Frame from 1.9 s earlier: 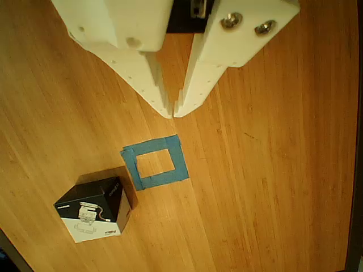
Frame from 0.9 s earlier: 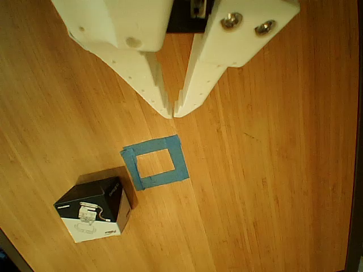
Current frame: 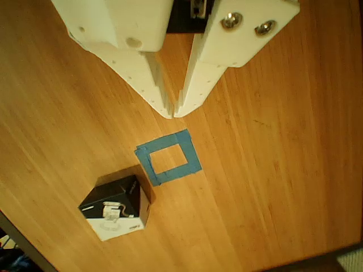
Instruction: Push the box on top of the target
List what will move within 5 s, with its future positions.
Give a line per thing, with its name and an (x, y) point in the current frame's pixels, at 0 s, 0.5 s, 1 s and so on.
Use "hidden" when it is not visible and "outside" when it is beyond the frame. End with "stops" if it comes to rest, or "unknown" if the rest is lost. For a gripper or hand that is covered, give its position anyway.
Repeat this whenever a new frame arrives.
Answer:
black and white cardboard box: (116, 206) (136, 193) (146, 172) (154, 143) (160, 110) (164, 87) (166, 72) (168, 61) (171, 59) (173, 63) (191, 63)

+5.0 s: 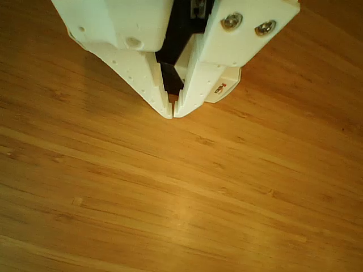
black and white cardboard box: (191, 63) (196, 60) (204, 61) (200, 74) (202, 78) (201, 78) (200, 79) (200, 79) (204, 78) (210, 76) (222, 73)

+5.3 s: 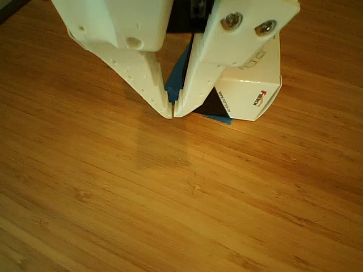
black and white cardboard box: (230, 71) (226, 75) (200, 72) (175, 61) (169, 56) (167, 61) (170, 65) (180, 66) (192, 69) (193, 72) (190, 74)

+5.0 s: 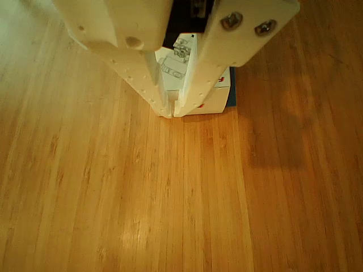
black and white cardboard box: (189, 74) (187, 72) (184, 70) (178, 67) (163, 79) (143, 106) (124, 133) (118, 152) (127, 160) (137, 177) (139, 182)

